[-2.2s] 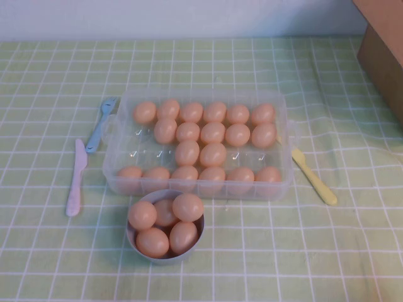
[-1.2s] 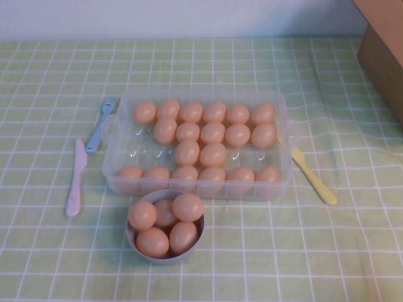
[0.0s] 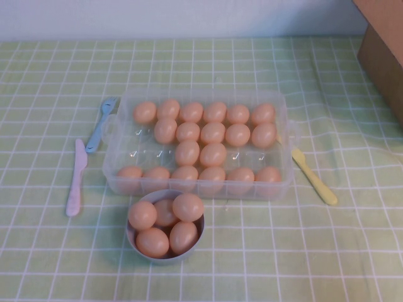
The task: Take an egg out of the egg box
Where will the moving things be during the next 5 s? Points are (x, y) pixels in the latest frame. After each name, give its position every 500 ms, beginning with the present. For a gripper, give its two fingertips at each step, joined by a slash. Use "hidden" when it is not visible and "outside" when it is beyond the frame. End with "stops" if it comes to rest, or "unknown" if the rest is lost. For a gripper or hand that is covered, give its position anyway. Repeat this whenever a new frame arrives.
brown egg: (241, 181) (241, 181) (241, 181) (241, 181) (241, 181) (241, 181) (241, 181) (241, 180) (242, 180) (245, 156) (213, 167)
robot's right gripper: outside outside (312, 191)/(312, 191) (253, 167)/(268, 158) (237, 172)/(255, 158) (230, 165)/(249, 151) (231, 172)/(250, 158) (232, 177)/(251, 164) (234, 181)/(250, 169) (237, 161)/(252, 150) (202, 155)/(218, 138)

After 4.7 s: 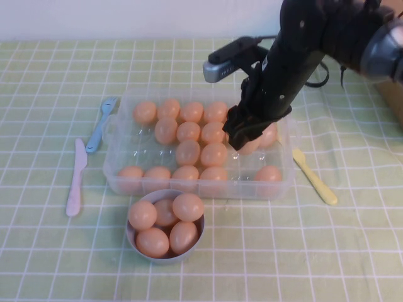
brown egg: (247, 140) (190, 185) (172, 207) (166, 221) stops
robot's right gripper: (236, 143)/(252, 131) (175, 188)/(189, 168) (150, 237)/(161, 213) (157, 228)/(165, 204) (158, 231)/(166, 207) (157, 233)/(167, 206) (156, 230)/(166, 199) (175, 192)/(183, 179) (267, 235)/(267, 235) (352, 301)/(353, 301) (389, 248)/(389, 248)

